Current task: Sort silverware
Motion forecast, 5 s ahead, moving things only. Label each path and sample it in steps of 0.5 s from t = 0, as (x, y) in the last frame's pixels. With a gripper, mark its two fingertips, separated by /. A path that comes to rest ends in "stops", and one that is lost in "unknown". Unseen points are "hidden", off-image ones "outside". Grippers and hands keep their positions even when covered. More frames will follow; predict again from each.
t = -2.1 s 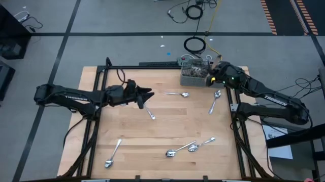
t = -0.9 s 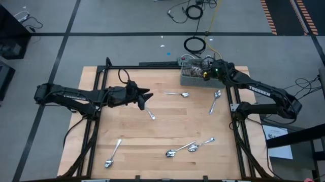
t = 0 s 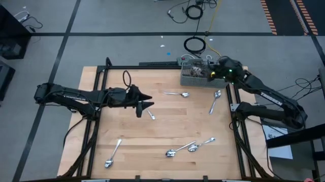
metal spoon: (201, 145) (201, 145) (201, 145) (201, 145) (201, 145) (201, 145) (201, 145) (200, 144) (197, 132) (199, 112) (200, 85)
robot's left gripper: (152, 97)/(154, 103) (148, 104)/(148, 111) (149, 108)/(148, 115) (149, 109)/(148, 116) (150, 109)/(150, 115) (151, 108)/(151, 115) (151, 108)/(151, 115) (151, 108)/(151, 115) (151, 108)/(151, 115) (154, 107)/(155, 114) (157, 106)/(158, 113)
robot's right gripper: (209, 67)/(213, 66) (198, 78)/(199, 75) (187, 113)/(186, 109) (194, 143)/(192, 139) (202, 149)/(201, 144) (200, 146)/(199, 141) (197, 147)/(197, 144) (200, 148)/(200, 148) (194, 133)/(194, 133) (196, 112)/(196, 112) (196, 84)/(196, 84)

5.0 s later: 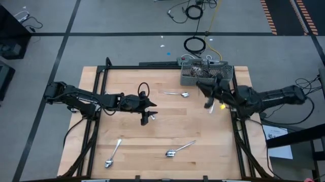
metal spoon: (200, 85) (195, 69) (190, 59) (189, 59) (187, 59) (185, 63) (183, 75) (184, 86) (184, 97) stops
robot's right gripper: (196, 84)/(196, 84) (191, 62)/(191, 62) (186, 54)/(186, 54) (185, 56)/(185, 55) (185, 56)/(185, 56) (183, 57)/(187, 54) (186, 62)/(190, 59) (188, 83)/(190, 78) (188, 104)/(188, 98) (187, 101)/(185, 96) (186, 98)/(183, 96)

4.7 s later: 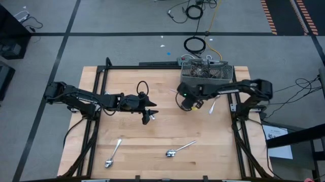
metal spoon: (184, 100) (184, 100) (184, 100) (184, 100) (182, 97) (179, 86) (183, 79) (188, 72) (194, 65) (195, 67) (196, 70)
robot's right gripper: (187, 98)/(183, 95) (187, 100)/(184, 99) (186, 101)/(183, 100) (186, 102)/(185, 102) (178, 101)/(178, 101) (176, 91)/(176, 91) (179, 63)/(179, 63) (186, 61)/(186, 61) (186, 65)/(187, 64) (186, 65)/(189, 63) (188, 69)/(191, 66)

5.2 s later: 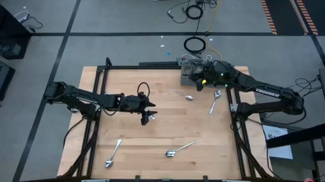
robot's left gripper: (156, 106)/(157, 112) (152, 102)/(153, 108) (139, 101)/(141, 107) (142, 103)/(144, 108) (144, 101)/(146, 106) (143, 100)/(145, 105) stops
robot's right gripper: (189, 76)/(191, 74) (191, 95)/(193, 93) (204, 105)/(207, 104) (212, 104)/(216, 104) (215, 104)/(217, 104) (215, 106)/(215, 106) (212, 107)/(212, 107) (210, 106)/(213, 107) (209, 99)/(213, 102) (209, 100)/(213, 102) (211, 102)/(211, 103)

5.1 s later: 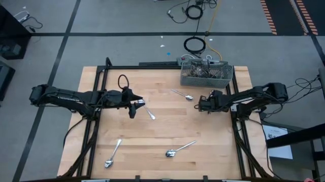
metal spoon: (211, 101) (199, 95) (184, 79) (184, 71) (183, 62) (184, 58) (185, 62) (186, 66) (186, 69) stops
robot's left gripper: (143, 98)/(145, 104) (143, 98)/(145, 103) (143, 97)/(145, 102) (143, 96)/(145, 102) (143, 96)/(145, 102) (142, 96)/(145, 101) (142, 95)/(145, 100) (142, 95)/(145, 100) (142, 96)/(145, 102) (144, 103)/(145, 110) (145, 104)/(145, 111)
robot's right gripper: (210, 103)/(211, 103) (199, 96)/(199, 96) (185, 81)/(185, 81) (187, 62)/(187, 62) (181, 54)/(181, 54) (181, 58)/(181, 58) (180, 61)/(181, 60) (185, 59)/(189, 57) (179, 67)/(184, 64) (168, 127)/(169, 122) (178, 151)/(177, 146)

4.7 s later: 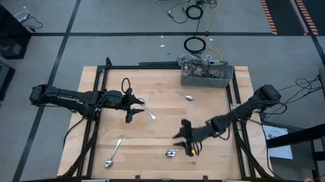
large metal spoon: (179, 149) (179, 149) (179, 149) (176, 142) (172, 120) (172, 89) (182, 65) (185, 60) (184, 60) (184, 64) (185, 67)
robot's left gripper: (144, 103)/(145, 110) (145, 105)/(145, 112) (144, 105)/(145, 112) (144, 103)/(145, 110) (147, 101)/(148, 108) (155, 103)/(154, 109) (156, 109)/(156, 114) (156, 102)/(157, 107) stops
robot's right gripper: (172, 143)/(172, 137) (179, 152)/(178, 147) (179, 151)/(178, 147) (178, 148)/(178, 147) (170, 118)/(170, 117) (171, 88)/(171, 88) (184, 61)/(184, 61) (185, 55)/(185, 55) (182, 58)/(182, 58) (183, 58)/(186, 57) (183, 58)/(187, 56)

